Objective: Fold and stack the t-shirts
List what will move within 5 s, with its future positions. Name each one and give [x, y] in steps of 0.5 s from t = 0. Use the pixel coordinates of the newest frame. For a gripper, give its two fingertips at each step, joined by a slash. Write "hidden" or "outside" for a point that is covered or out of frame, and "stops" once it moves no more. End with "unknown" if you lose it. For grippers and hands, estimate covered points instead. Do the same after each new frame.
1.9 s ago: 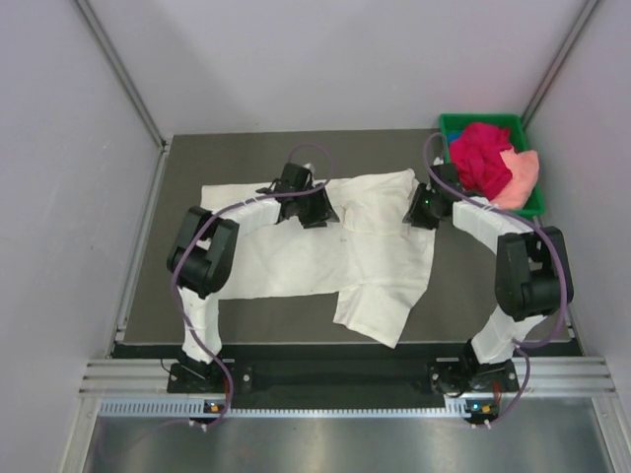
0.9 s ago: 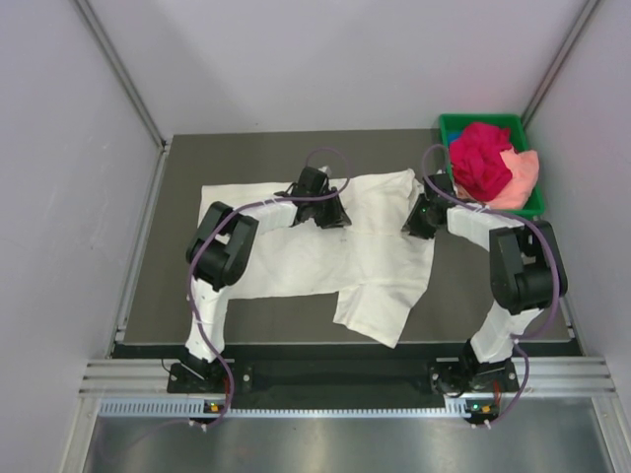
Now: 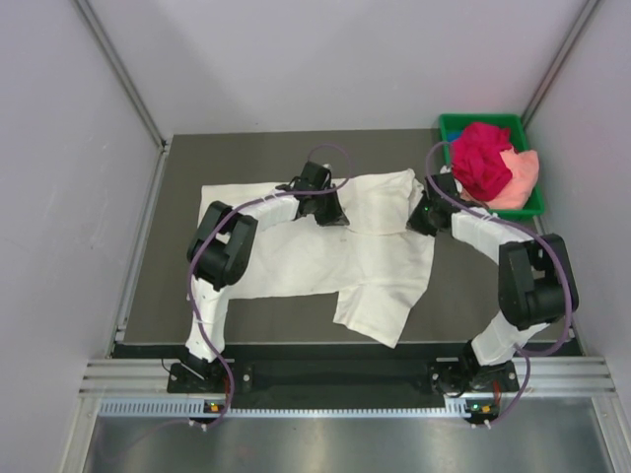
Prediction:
robot's left gripper: [348, 223]/[348, 223] [342, 229]/[342, 229] [331, 232]/[341, 229] [266, 192]/[275, 187] [246, 192]/[253, 186] [239, 191]/[247, 185] [233, 187]/[241, 181] [233, 186]/[241, 179] [238, 191]/[250, 181] [315, 210]/[327, 205] [334, 225]/[345, 222]
robot's right gripper: [408, 226]/[408, 226] [407, 234]/[407, 234] [406, 225]/[417, 229] [413, 178]/[423, 179] [403, 169]/[414, 169] [418, 176]/[418, 176] [417, 168]/[418, 168] [421, 162]/[423, 164] [426, 170]/[435, 176] [398, 220]/[408, 224] [396, 235]/[402, 238]

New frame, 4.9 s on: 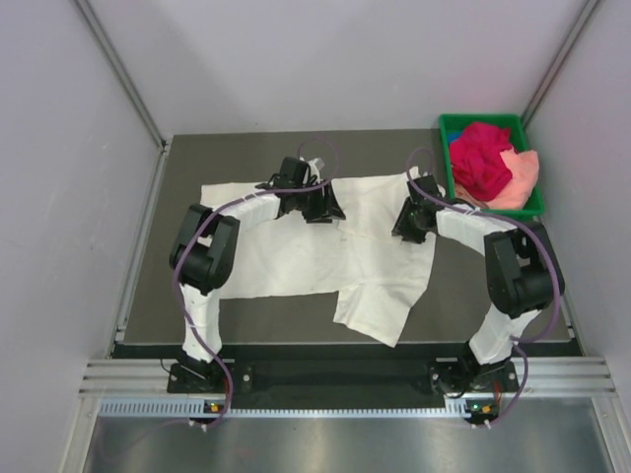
robot's left gripper: [333, 221]/[345, 217] [339, 229]/[346, 227] [344, 222]/[344, 222] [335, 225]/[335, 225] [324, 227]/[331, 225] [243, 199]/[250, 194] [221, 194]/[229, 189] [219, 181]/[227, 175] [211, 193]/[221, 184] [201, 231]/[209, 221] [203, 265]/[210, 254]
robot's right gripper: [395, 234]/[403, 238] [398, 237]/[398, 237] [396, 230]/[396, 230] [391, 240]/[391, 240] [399, 221]/[410, 227] [415, 190]/[424, 193] [416, 175]/[421, 177] [422, 170]/[422, 170] [428, 158]/[441, 165] [407, 275]/[419, 283] [387, 321]/[398, 327]

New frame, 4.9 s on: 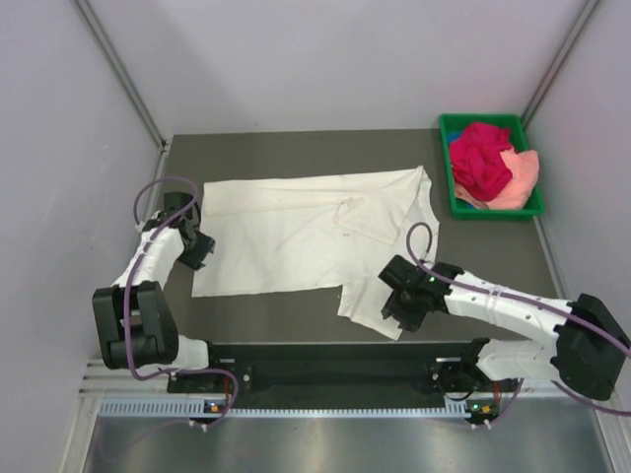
white t-shirt: [328, 241] [328, 241] [328, 241] [326, 238] [325, 236] [324, 235] [323, 232] [320, 226] [318, 217] [317, 212] [317, 212]
robot's left gripper: [203, 264]/[210, 254] [203, 269]/[209, 259] [199, 264]/[203, 256] [204, 283]/[209, 266] [209, 299]/[211, 283] [201, 301]/[201, 287] [202, 293]/[202, 293] [204, 264]/[204, 264] [203, 233]/[203, 233] [208, 224]/[208, 224] [211, 222]/[211, 222]
robot's right gripper: [387, 316]/[398, 323] [393, 332]/[403, 339] [400, 332]/[400, 332] [386, 296]/[386, 296] [380, 285]/[380, 285] [383, 282]/[383, 282] [391, 279]/[391, 279] [401, 239]/[401, 239] [413, 197]/[413, 197] [418, 178]/[418, 178] [419, 182]/[419, 182]

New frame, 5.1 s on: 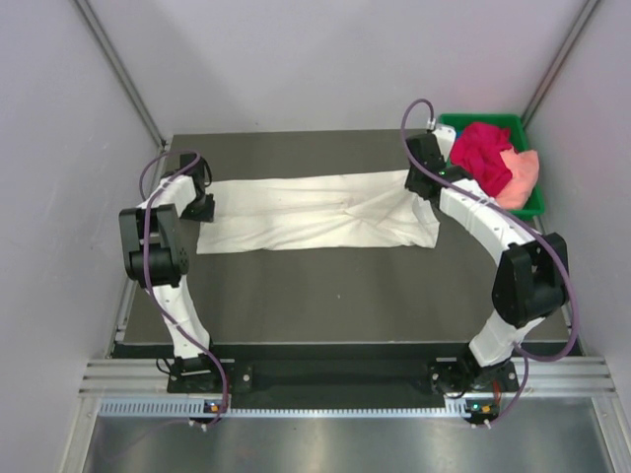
robot's left gripper: [210, 220]/[210, 220] [209, 219]/[209, 219] [200, 214]/[204, 203] [207, 230]/[215, 220] [211, 258]/[220, 249] [206, 260]/[213, 253] [203, 256]/[203, 256] [194, 257]/[194, 257] [200, 243]/[220, 226] [249, 240]/[266, 227] [257, 234]/[272, 222]
robot's right gripper: [421, 182]/[421, 182] [418, 185]/[418, 185] [415, 184]/[415, 184] [417, 208]/[426, 212] [433, 247]/[441, 253] [429, 240]/[436, 246] [436, 240]/[436, 240] [441, 251]/[441, 251] [432, 234]/[444, 242] [391, 217]/[403, 227] [374, 219]/[386, 228]

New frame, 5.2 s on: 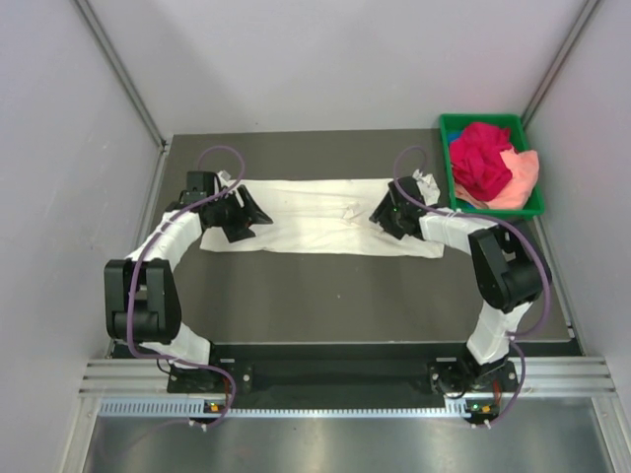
robot's left gripper: [257, 234]/[272, 221] [255, 234]/[271, 222] [268, 228]/[282, 219] [311, 201]/[323, 195] [336, 199]/[349, 196] [349, 198]/[358, 197] [349, 196]/[349, 196] [343, 199]/[343, 199] [339, 200]/[339, 200] [324, 198]/[332, 195] [268, 207]/[277, 202]
robot's right gripper: [372, 219]/[384, 228] [349, 183]/[361, 190] [366, 192]/[379, 196] [403, 182]/[413, 183] [402, 190]/[410, 190] [401, 190]/[405, 190] [398, 182]/[398, 182] [391, 177]/[391, 177] [385, 170]/[385, 170] [395, 172]/[405, 170] [428, 207]/[437, 215]

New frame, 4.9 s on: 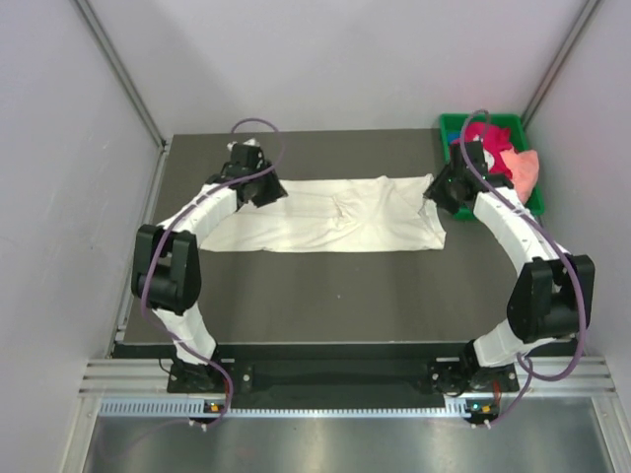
robot's left gripper: [276, 200]/[286, 195] [247, 236]/[256, 229] [233, 239]/[242, 232] [218, 245]/[227, 238] [211, 251]/[224, 243] [226, 205]/[235, 197] [216, 207]/[225, 199] [212, 198]/[225, 188] [220, 186]/[221, 186] [216, 185]/[216, 185] [207, 186]/[207, 186]
robot's right gripper: [427, 197]/[436, 204] [434, 238]/[442, 246] [437, 244]/[439, 245] [443, 259]/[443, 259] [450, 267]/[456, 272] [429, 220]/[439, 224] [423, 197]/[434, 201] [427, 198]/[438, 201] [431, 198]/[438, 199] [434, 197]/[434, 197] [429, 197]/[429, 197]

